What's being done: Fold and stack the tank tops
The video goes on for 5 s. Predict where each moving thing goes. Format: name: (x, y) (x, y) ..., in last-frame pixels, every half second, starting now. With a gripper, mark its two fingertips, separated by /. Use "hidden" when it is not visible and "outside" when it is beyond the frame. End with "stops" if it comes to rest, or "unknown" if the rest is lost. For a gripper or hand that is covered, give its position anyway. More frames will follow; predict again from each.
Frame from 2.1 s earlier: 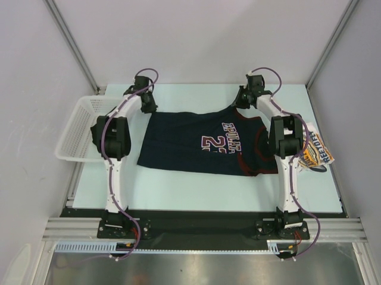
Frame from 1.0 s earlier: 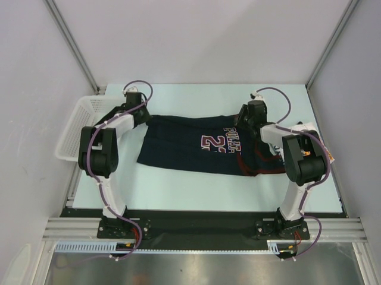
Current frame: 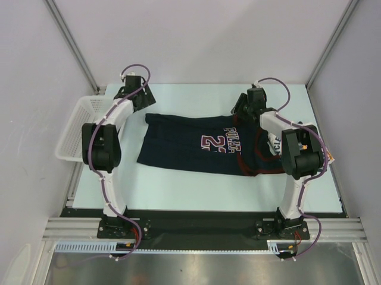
navy tank top with red trim: (211, 145) (211, 145) (211, 145) (211, 143) (211, 137) stops
robot's left gripper: (138, 108)/(152, 102) (140, 112)/(154, 107) (147, 116)/(153, 114) (149, 113)/(149, 113) (145, 103)/(156, 98) (147, 100)/(156, 96) (155, 107)/(156, 106) (154, 102)/(154, 102) stops
robot's right gripper: (233, 111)/(240, 115) (233, 117)/(237, 119) (235, 117)/(235, 117) (237, 112)/(237, 112) (235, 97)/(235, 97) (236, 100)/(236, 100) (235, 100)/(235, 100) (237, 100)/(237, 100) (235, 100)/(239, 103) (235, 101)/(239, 104) (233, 106)/(237, 109)

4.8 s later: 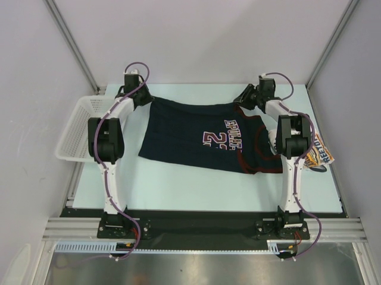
navy tank top with red trim: (210, 136) (210, 136) (209, 134) (210, 135) (211, 140) (211, 143) (211, 146) stops
robot's left gripper: (153, 99)/(153, 99) (153, 99)/(153, 99) (153, 98)/(153, 98) (151, 99)/(151, 99) (150, 113)/(150, 113) (147, 118)/(147, 118) (145, 122)/(145, 122) (139, 142)/(148, 137) (135, 133)/(146, 126) (139, 131)/(149, 126) (139, 132)/(149, 127)
robot's right gripper: (234, 101)/(238, 104) (234, 107)/(234, 107) (237, 100)/(237, 100) (239, 101)/(239, 101) (237, 122)/(237, 122) (236, 134)/(236, 134) (239, 139)/(239, 139) (235, 157)/(241, 159) (234, 147)/(245, 151) (232, 143)/(239, 145) (236, 143)/(238, 143)

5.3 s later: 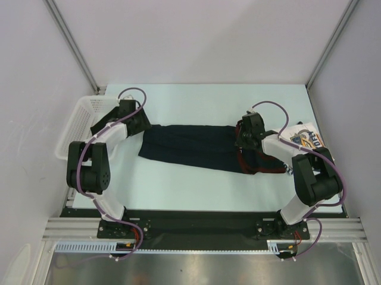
navy tank top with red trim: (211, 148) (211, 148) (211, 143) (211, 136) (208, 132) (209, 132) (210, 135) (210, 140) (210, 142) stops
robot's left gripper: (140, 130)/(150, 126) (146, 129)/(150, 127) (148, 117)/(148, 117) (151, 99)/(151, 99) (149, 91)/(149, 91) (152, 90)/(152, 90) (150, 99)/(150, 99) (150, 117)/(150, 117) (147, 127)/(147, 127) (144, 138)/(145, 137) (134, 139)/(146, 132)
robot's right gripper: (236, 143)/(238, 143) (237, 142)/(238, 143) (238, 133)/(238, 133) (236, 102)/(236, 102) (235, 102)/(235, 102) (235, 100)/(235, 100) (237, 106)/(237, 106) (234, 124)/(234, 124) (238, 140)/(238, 140) (239, 147)/(243, 150) (237, 141)/(251, 148)

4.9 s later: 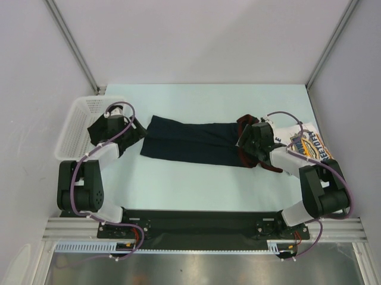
navy tank top with red trim: (211, 144) (211, 144) (211, 144) (210, 148) (201, 146) (194, 143) (201, 149) (201, 153) stops
robot's left gripper: (134, 139)/(146, 131) (144, 140)/(155, 135) (150, 139)/(150, 139) (149, 161)/(149, 161) (148, 174)/(148, 174) (169, 188)/(169, 188) (189, 202)/(189, 202) (183, 211)/(195, 209) (162, 198)/(178, 193) (159, 165)/(175, 158) (169, 127)/(183, 120)
robot's right gripper: (237, 142)/(251, 149) (239, 140)/(253, 147) (245, 154)/(261, 165) (243, 155)/(256, 165) (225, 126)/(237, 135) (222, 102)/(232, 110) (226, 93)/(234, 101) (227, 93)/(235, 101) (228, 94)/(239, 103) (236, 119)/(249, 128) (208, 167)/(224, 169)

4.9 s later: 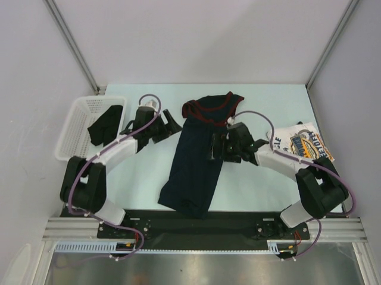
robot's left gripper: (168, 136)/(181, 129) (171, 117)/(183, 109) (175, 114)/(187, 107) (189, 113)/(200, 107) (185, 109)/(195, 101) (186, 106)/(196, 97) (190, 99)/(195, 95) (190, 90)/(197, 86) (180, 96)/(192, 89) (178, 100)/(191, 92) (187, 106)/(197, 95)
robot's right gripper: (208, 157)/(225, 159) (199, 173)/(217, 171) (202, 182)/(213, 180) (215, 186)/(220, 185) (219, 189)/(230, 187) (209, 187)/(217, 186) (212, 188)/(212, 188) (219, 189)/(219, 189) (220, 192)/(222, 192) (221, 186)/(230, 187) (223, 173)/(233, 174)

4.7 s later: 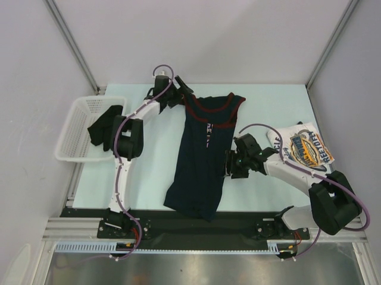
navy tank top with red trim: (204, 154) (204, 154) (204, 153) (204, 152) (204, 151) (204, 151) (205, 147) (206, 143) stops
robot's left gripper: (181, 101)/(193, 92) (192, 101)/(201, 91) (195, 91)/(203, 83) (181, 72)/(193, 67) (169, 81)/(184, 74) (172, 130)/(186, 125) (171, 167)/(184, 163) (179, 178)/(190, 174) (176, 186)/(181, 184) (178, 189)/(183, 187) (181, 191)/(181, 191)
robot's right gripper: (221, 176)/(231, 177) (223, 172)/(233, 174) (222, 173)/(232, 175) (221, 173)/(234, 176) (225, 153)/(238, 158) (229, 124)/(238, 129) (231, 110)/(231, 110) (230, 98)/(239, 104) (228, 105)/(236, 107) (209, 104)/(218, 105) (203, 115)/(212, 115)

